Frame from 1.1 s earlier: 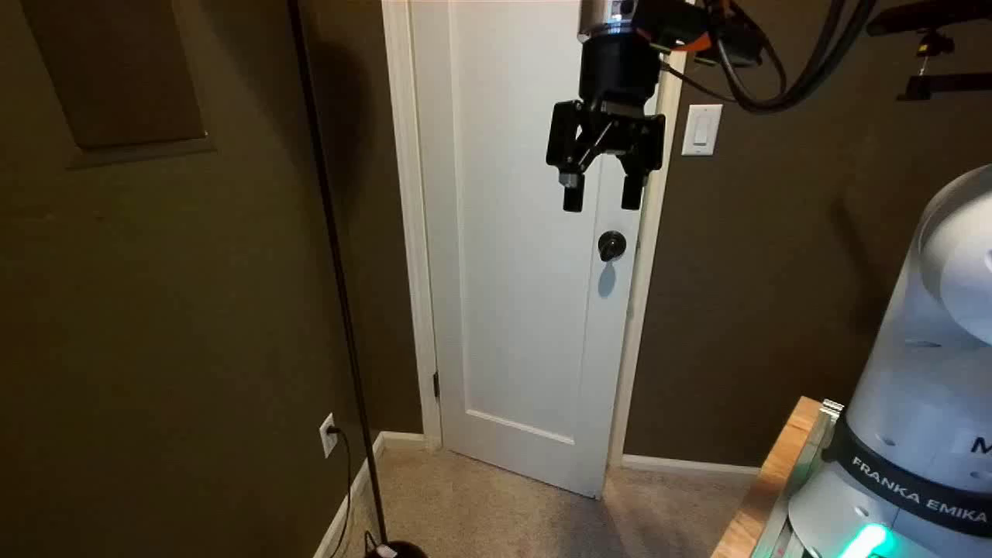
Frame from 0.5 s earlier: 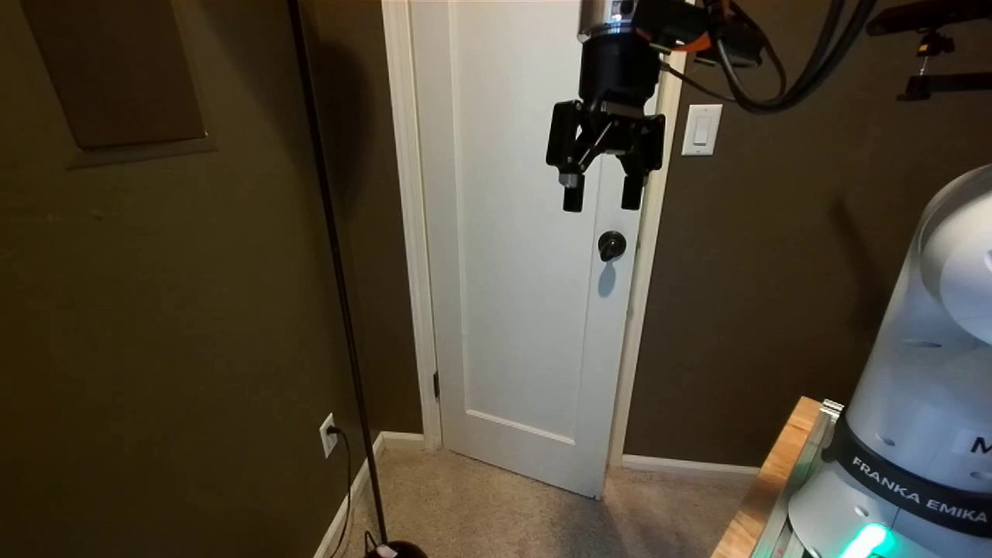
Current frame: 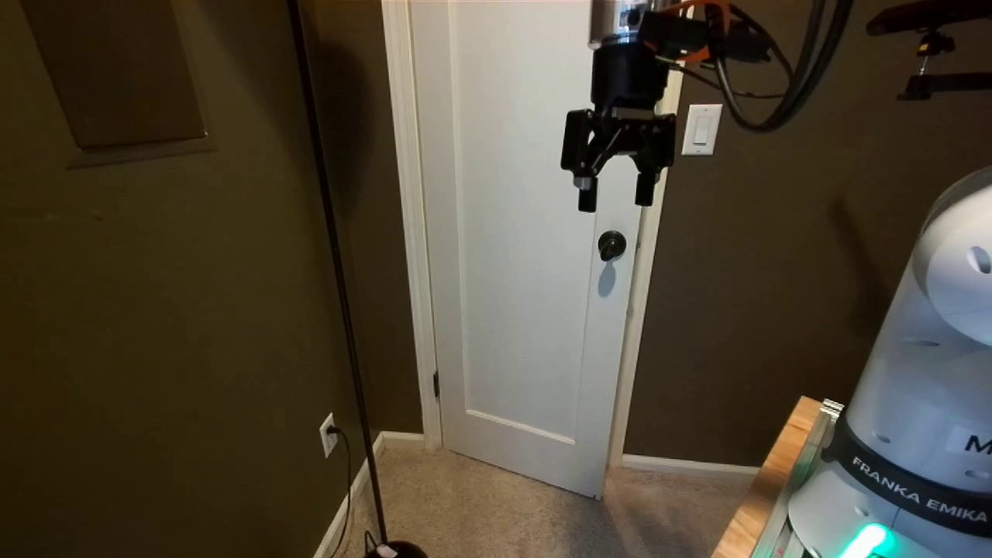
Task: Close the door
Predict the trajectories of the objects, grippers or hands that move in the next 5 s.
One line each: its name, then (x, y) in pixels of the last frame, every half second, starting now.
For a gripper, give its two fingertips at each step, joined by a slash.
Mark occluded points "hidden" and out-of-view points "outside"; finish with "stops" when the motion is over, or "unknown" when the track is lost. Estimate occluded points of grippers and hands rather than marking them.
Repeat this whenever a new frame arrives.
gripper: (643, 204)/(590, 210) (679, 192)/(632, 209) (635, 196)/(610, 201) (627, 186)/(626, 186) (631, 180)/(630, 180) (626, 188)/(625, 188) (622, 199)/(621, 199) (613, 219)/(612, 219) (616, 220)/(616, 220) (623, 220)/(623, 220) (627, 211)/(626, 211)

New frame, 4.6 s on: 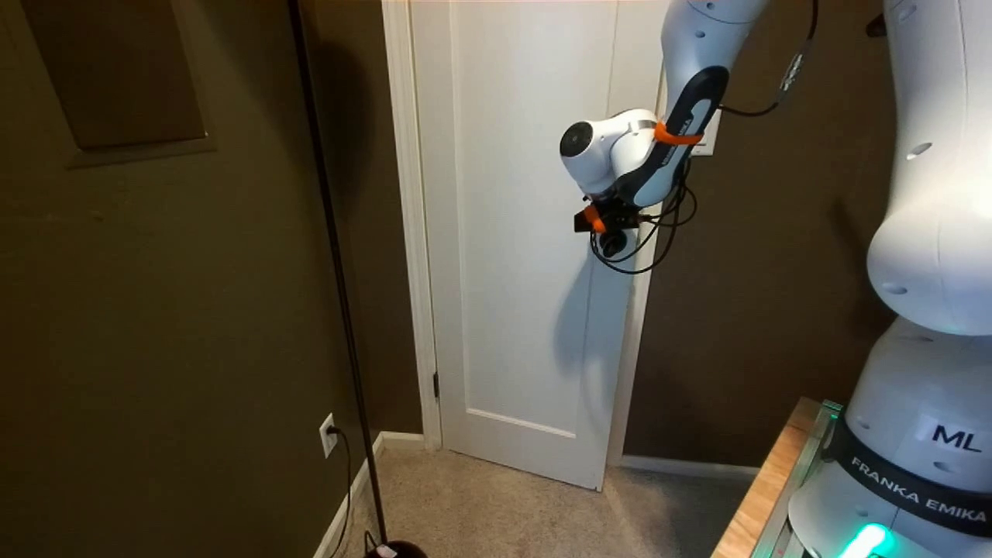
gripper: (625, 219)/(625, 219) (625, 208)/(625, 208) (625, 205)/(624, 205) (625, 206)/(625, 206) (625, 204)/(625, 204) (626, 205)/(626, 205) (638, 210)/(637, 210) (641, 231)/(628, 233) (646, 277)/(613, 282) (669, 272)/(630, 283) (699, 201)/(663, 215)

